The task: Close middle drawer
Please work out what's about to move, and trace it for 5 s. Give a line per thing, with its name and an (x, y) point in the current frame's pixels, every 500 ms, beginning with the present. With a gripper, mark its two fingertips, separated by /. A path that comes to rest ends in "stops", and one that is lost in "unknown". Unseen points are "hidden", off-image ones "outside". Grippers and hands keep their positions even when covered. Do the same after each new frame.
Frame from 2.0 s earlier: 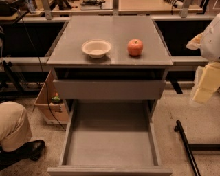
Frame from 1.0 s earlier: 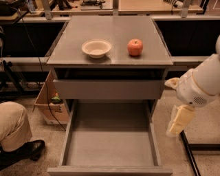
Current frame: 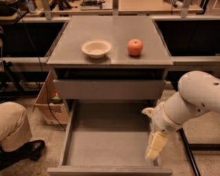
robot gripper: (149, 159)/(143, 111) (142, 162)/(138, 117) (136, 165)/(132, 122) (129, 169)/(127, 128) (123, 175)/(123, 134) (120, 175)/(119, 140) (116, 175)/(115, 145) (110, 173)/(109, 147) (103, 169)/(103, 150) (101, 157)/(101, 150) (102, 160)/(102, 144)

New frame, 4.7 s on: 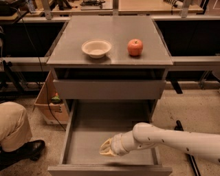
gray drawer: (110, 140) (110, 140) (110, 140) (110, 140) (110, 140) (110, 136) (110, 131) (110, 129) stops
robot gripper: (100, 153)/(100, 151) (102, 163)/(102, 141) (106, 175)/(107, 136) (105, 175)/(106, 142) (101, 175)/(103, 150) (100, 163)/(102, 147) (99, 151)/(100, 145) (100, 147)/(100, 142) (100, 146)/(100, 142) (100, 143)/(100, 141) (102, 144)/(102, 141)

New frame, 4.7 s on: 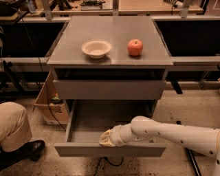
gray drawer: (110, 129) (110, 129) (110, 129) (110, 129) (110, 129) (110, 129) (110, 128) (110, 125) (110, 121) (110, 117) (110, 116)
robot gripper: (100, 143)/(100, 141) (103, 144)/(103, 142) (104, 151)/(104, 149) (105, 158)/(106, 156) (107, 158)/(107, 155) (107, 155)/(108, 153) (106, 151)/(106, 148) (103, 145)/(104, 143) (100, 139)/(100, 136) (97, 133)/(98, 130) (97, 130)/(97, 128)

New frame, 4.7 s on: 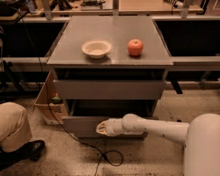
gray drawer: (110, 116) (110, 116) (110, 116) (110, 116) (110, 114) (110, 113) (110, 111) stops
robot gripper: (97, 131)/(97, 128) (96, 130)/(97, 127) (96, 129)/(97, 126) (96, 128)/(96, 125) (95, 125)/(95, 122) (93, 121)/(94, 118) (92, 117)/(92, 115) (93, 119)/(94, 116) (97, 121)/(97, 118) (103, 122)/(104, 120) (107, 122)/(108, 119)

